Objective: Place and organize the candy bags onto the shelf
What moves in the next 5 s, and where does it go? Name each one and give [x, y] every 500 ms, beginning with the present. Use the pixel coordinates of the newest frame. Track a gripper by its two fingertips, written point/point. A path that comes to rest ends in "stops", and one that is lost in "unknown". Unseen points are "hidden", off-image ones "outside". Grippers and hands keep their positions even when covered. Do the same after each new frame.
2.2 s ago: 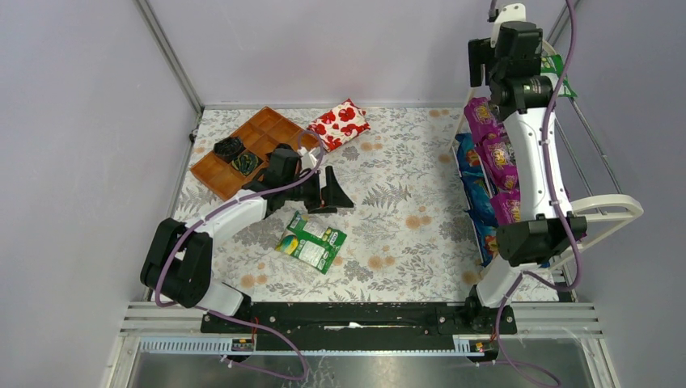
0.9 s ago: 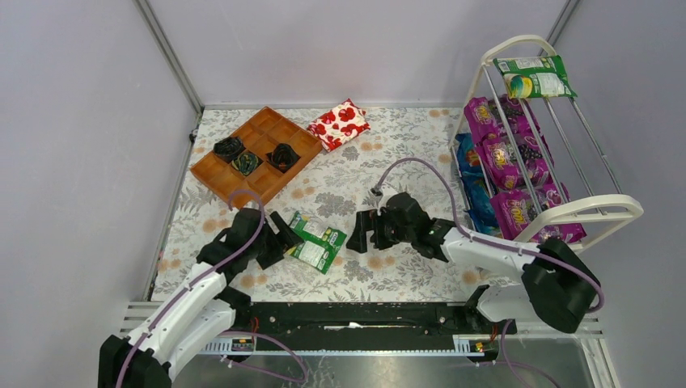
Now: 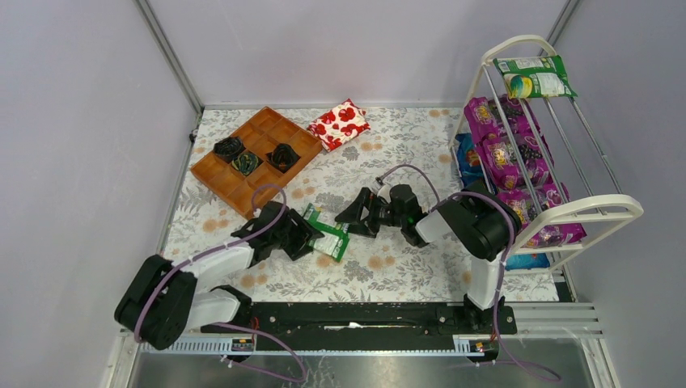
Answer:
green and yellow candy bag: [323, 233] [328, 226] [332, 220] [335, 215] [383, 160] [535, 86] [571, 79] [571, 94] [560, 103] stops
robot's left gripper: [311, 249]/[322, 236] [330, 244]/[339, 231] [338, 247]/[345, 236] [329, 238]/[341, 227] [293, 179]/[314, 174] [289, 185]/[315, 184] [298, 189]/[325, 192] [303, 193]/[330, 197] stops
robot's right gripper: [336, 220]/[347, 230] [334, 215]/[346, 227] [336, 207]/[341, 213] [341, 209]/[341, 209] [376, 146]/[376, 146] [549, 81]/[549, 81] [537, 69]/[537, 69] [563, 82]/[563, 82] [549, 95]/[549, 95] [537, 99]/[538, 98] [521, 99]/[544, 87]

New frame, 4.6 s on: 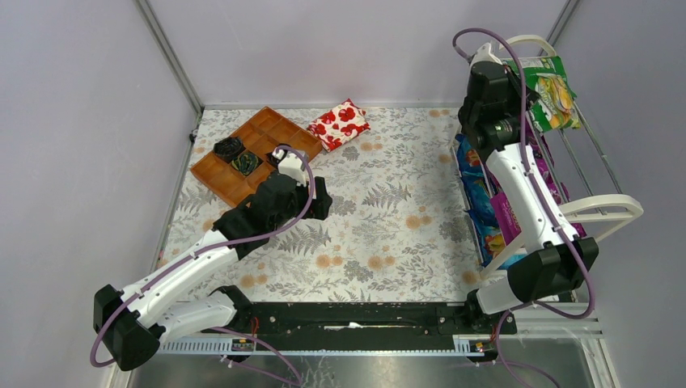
green and yellow candy bag: [553, 103] [556, 105] [557, 108] [561, 117] [562, 121] [560, 120] [558, 120] [555, 121] [551, 117] [556, 120] [560, 121]
robot's right gripper: [535, 95]/[537, 94] [519, 97]/[549, 83] [526, 101]/[542, 94] [548, 104]/[548, 104] [544, 104]/[547, 103] [507, 103]/[542, 95] [535, 111]/[546, 107] [529, 116]/[530, 115] [522, 104]/[523, 103] [518, 119]/[518, 119] [529, 109]/[529, 109]

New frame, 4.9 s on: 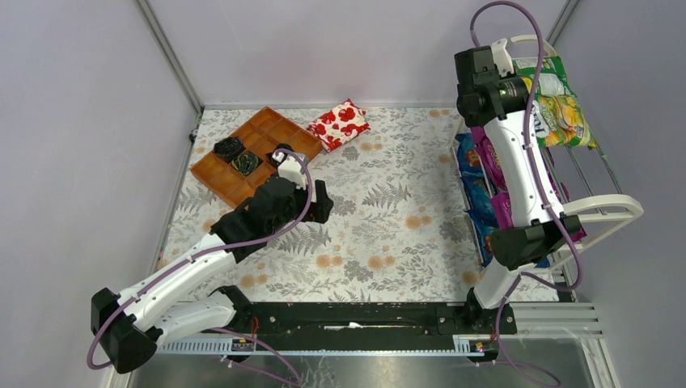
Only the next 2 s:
robot's left gripper: [304, 196]/[332, 202] [304, 196]/[332, 202] [304, 198]/[333, 203] [297, 186]/[328, 190] [230, 124]/[270, 127]
robot's right gripper: [529, 110]/[529, 110] [517, 112]/[520, 111] [503, 107]/[535, 100] [493, 131]/[538, 131] [506, 124]/[550, 121]

